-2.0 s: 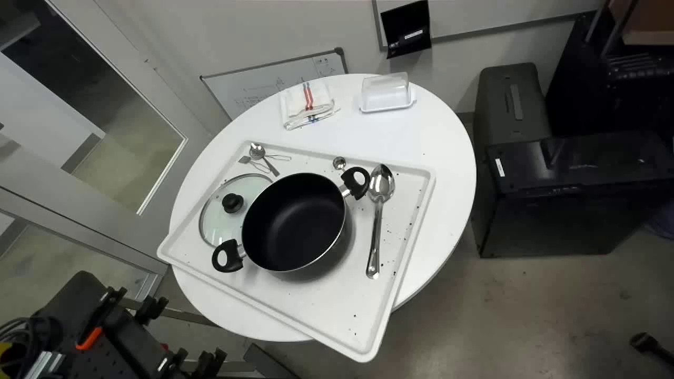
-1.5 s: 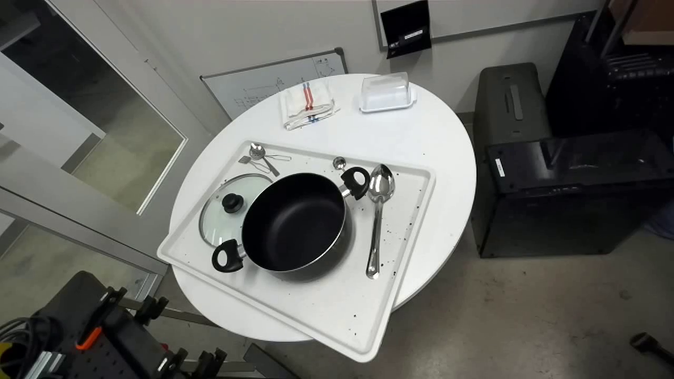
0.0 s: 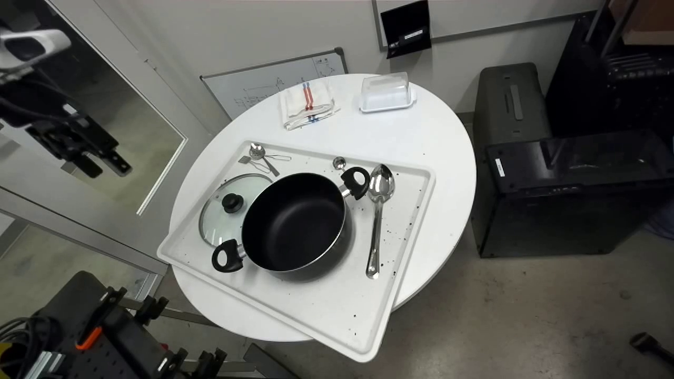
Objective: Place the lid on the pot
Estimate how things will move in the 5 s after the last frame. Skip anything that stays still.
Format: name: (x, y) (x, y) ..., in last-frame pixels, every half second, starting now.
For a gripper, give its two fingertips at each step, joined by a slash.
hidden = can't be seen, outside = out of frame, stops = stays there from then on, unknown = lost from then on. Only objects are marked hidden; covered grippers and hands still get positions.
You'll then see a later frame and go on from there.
glass lid with black knob: (240, 212) (240, 212) (240, 212) (240, 212) (240, 212) (240, 212) (240, 211) (233, 206) (212, 193) (198, 190) (212, 197)
gripper: (129, 173)/(102, 175) (188, 192)/(159, 196) (214, 192)/(185, 198) (228, 196)/(201, 202) (241, 199)/(215, 206) (242, 201)/(224, 206) (241, 202)/(228, 206) (235, 197)/(221, 201) (211, 180)/(196, 186) (192, 175)/(175, 182) (211, 182)/(194, 188)

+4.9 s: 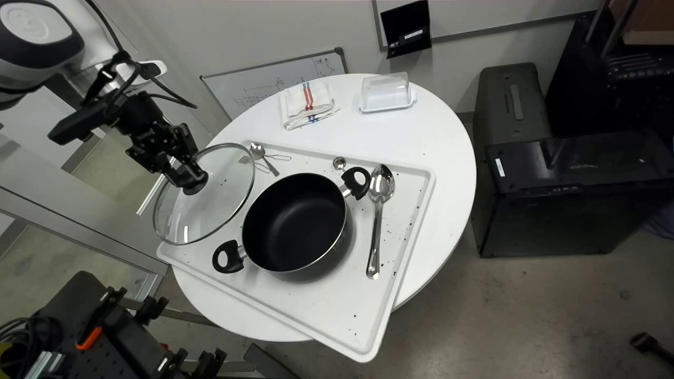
glass lid with black knob: (204, 194) (233, 206) (251, 216) (267, 218) (278, 214) (284, 214) (290, 215) (291, 217) (293, 221) stops
gripper: (203, 179)/(186, 185) (231, 192)/(214, 196) (249, 204)/(232, 205) (267, 207)/(250, 207) (279, 205)/(262, 204) (287, 204)/(271, 202) (291, 207)/(275, 205) (292, 210)/(276, 207) (295, 215)/(278, 211) stops

